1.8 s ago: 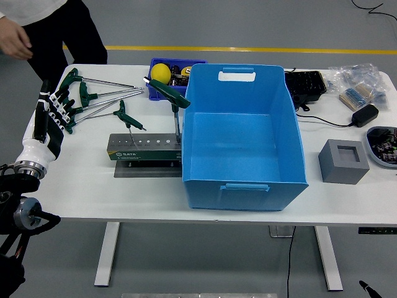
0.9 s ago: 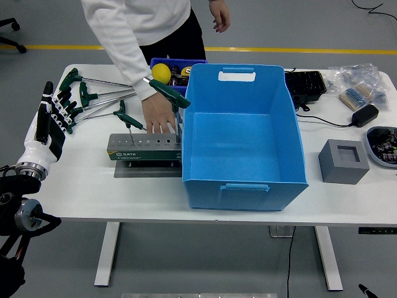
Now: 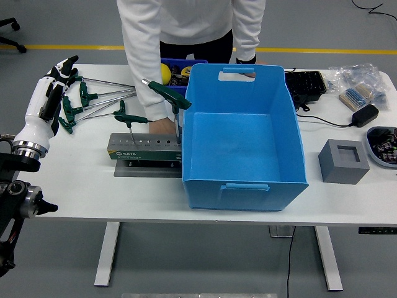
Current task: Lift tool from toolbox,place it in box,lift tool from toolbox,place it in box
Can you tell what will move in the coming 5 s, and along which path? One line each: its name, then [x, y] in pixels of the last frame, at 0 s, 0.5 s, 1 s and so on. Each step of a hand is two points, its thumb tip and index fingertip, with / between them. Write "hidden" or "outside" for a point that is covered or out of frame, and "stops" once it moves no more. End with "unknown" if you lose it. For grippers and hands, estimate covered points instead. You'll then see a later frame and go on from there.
left robot hand: [71, 63]/[77, 58] [154, 86]/[144, 50] [171, 112]/[171, 68] [178, 127]/[184, 79] [176, 127]/[181, 85] [177, 130]/[176, 92] [176, 126]/[169, 90] [174, 124]/[166, 90] [176, 124]/[165, 91] [183, 118]/[166, 89] [188, 113]/[167, 86]

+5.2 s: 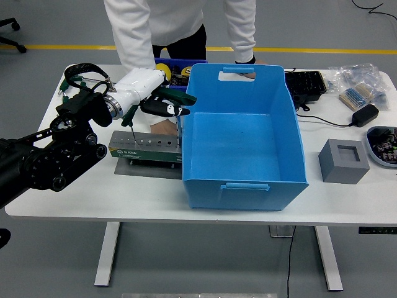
large green T-handle hex key: [176, 108] [178, 104] [178, 96] [178, 82] [183, 60] [209, 69] [233, 115] [233, 152] [245, 176] [251, 174] [251, 174]
left robot hand: [189, 112]/[167, 85] [192, 104]/[170, 77] [192, 92]/[170, 64] [190, 76]/[169, 47] [193, 54]/[172, 22] [220, 65]/[201, 31] [246, 114]/[229, 81] [242, 137]/[232, 110] [237, 137]/[235, 113] [202, 130]/[199, 108] [163, 131]/[156, 113]
human hand on the left: [177, 135]/[171, 145] [173, 134]/[167, 143] [171, 133]/[165, 141] [167, 129]/[163, 138] [160, 126]/[154, 135] [149, 128]/[140, 134] [147, 130]/[138, 135] [148, 130]/[139, 136] [148, 131]/[140, 136] [149, 132]/[141, 137] [151, 132]/[143, 137]
human hand on the right: [239, 73]/[253, 77] [240, 73]/[254, 77] [241, 73]/[254, 77] [253, 66]/[264, 67] [227, 64]/[234, 71] [205, 64]/[211, 76] [205, 64]/[211, 76] [218, 58]/[226, 68] [234, 59]/[246, 64] [224, 73]/[238, 77] [224, 73]/[239, 77]

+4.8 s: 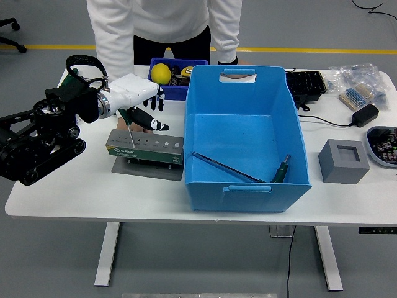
small green T-handle hex key: [127, 124] [127, 124] [127, 124] [127, 125] [128, 125] [128, 124] [128, 121] [129, 108] [140, 87] [184, 81] [216, 124]
left robot hand: [168, 128]/[161, 110] [156, 136]/[149, 119] [144, 142]/[135, 126] [141, 147]/[129, 132] [141, 148]/[125, 132] [141, 146]/[126, 129] [140, 140]/[126, 123] [140, 120]/[127, 105] [153, 94]/[136, 79] [200, 89]/[180, 73] [231, 134]/[211, 121]
human hand on the left: [151, 132]/[143, 137] [151, 133]/[143, 137] [151, 133]/[143, 137] [151, 133]/[143, 137] [151, 133]/[143, 138] [149, 134]/[141, 139] [148, 134]/[140, 139] [148, 134]/[139, 139] [144, 134]/[135, 138] [140, 107]/[129, 117] outside
human hand on the right: [224, 73]/[239, 77] [224, 73]/[239, 77] [224, 73]/[239, 77] [224, 73]/[239, 77] [224, 73]/[239, 77] [224, 73]/[239, 77] [224, 73]/[239, 77] [224, 73]/[239, 77] [224, 73]/[239, 77] [224, 73]/[239, 77] [230, 45]/[238, 50]

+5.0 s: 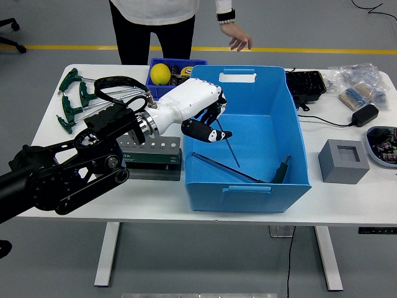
small green T-handle hex key: [216, 124] [213, 148] [209, 169] [208, 173] stops
left robot hand: [231, 134]/[211, 121] [229, 135]/[223, 111] [215, 120]/[215, 88] [150, 60]/[137, 36] [91, 65]/[110, 70] [56, 68]/[81, 72] [48, 72]/[74, 74] [44, 73]/[71, 76] [42, 74]/[68, 77] [43, 76]/[67, 80] [43, 78]/[67, 81]
human hand on the right: [230, 45]/[238, 50] [156, 21]/[169, 29] [97, 1]/[114, 12] outside outside outside outside outside outside outside outside

